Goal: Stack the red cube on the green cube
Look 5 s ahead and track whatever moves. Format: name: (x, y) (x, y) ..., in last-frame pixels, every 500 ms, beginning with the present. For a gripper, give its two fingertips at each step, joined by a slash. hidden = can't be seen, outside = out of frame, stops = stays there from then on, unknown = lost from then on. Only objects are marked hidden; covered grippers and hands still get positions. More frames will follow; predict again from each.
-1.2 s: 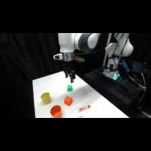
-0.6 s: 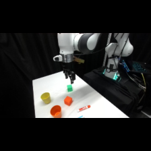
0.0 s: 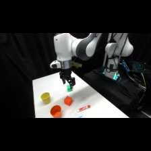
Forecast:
red cube: (68, 101) (68, 101) (68, 101) (68, 101) (68, 101) (68, 101) (68, 101) (68, 101) (67, 101) (66, 98) (66, 92)
gripper: (64, 83)/(71, 88) (62, 87)/(70, 92) (62, 91)/(71, 95) (63, 93)/(71, 97) (65, 95)/(73, 99) (64, 96)/(72, 99) (65, 98)/(73, 101) (65, 99)/(72, 102) (66, 100)/(70, 102) (65, 97)/(69, 100) (65, 91)/(69, 93)

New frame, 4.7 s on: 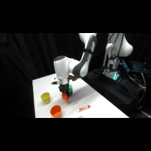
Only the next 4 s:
red cube: (66, 97) (66, 90) (68, 88) (69, 86) stops
gripper: (65, 95)/(68, 98) (66, 89)/(69, 91) (68, 85)/(70, 88) (69, 84)/(71, 86) (69, 83)/(71, 85) (69, 83)/(71, 85) (69, 84)/(70, 86) (69, 82)/(71, 87) (67, 79)/(69, 84)

